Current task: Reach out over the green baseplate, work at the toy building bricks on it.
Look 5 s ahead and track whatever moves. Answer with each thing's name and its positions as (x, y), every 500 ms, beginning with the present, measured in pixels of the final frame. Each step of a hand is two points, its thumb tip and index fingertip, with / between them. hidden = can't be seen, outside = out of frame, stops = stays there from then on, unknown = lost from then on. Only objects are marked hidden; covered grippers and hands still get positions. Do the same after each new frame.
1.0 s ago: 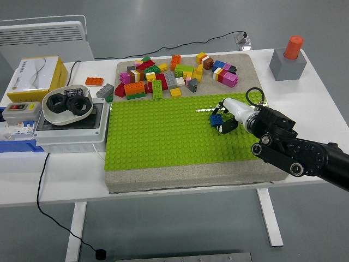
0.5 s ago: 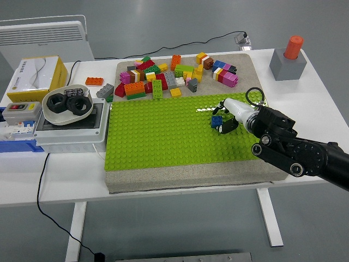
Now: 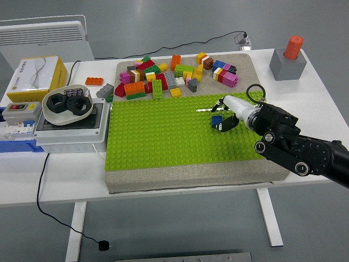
white and black robot hand: (215, 127)/(212, 111) (213, 128)/(214, 110) (207, 132)/(216, 116) (207, 134)/(219, 120) (207, 135)/(219, 120) (206, 134)/(217, 119) (203, 125)/(213, 112) (209, 114)/(219, 102) (239, 113)/(246, 100) (280, 94)/(279, 82) (266, 93)/(262, 88)

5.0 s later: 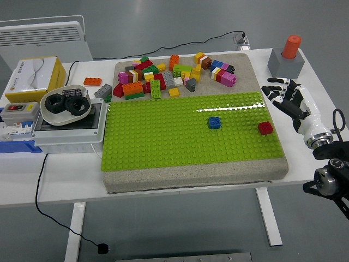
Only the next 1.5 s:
white and black robot hand: (266, 93)/(262, 88) (258, 94)/(263, 91) (256, 111)/(260, 94) (260, 121)/(260, 103)

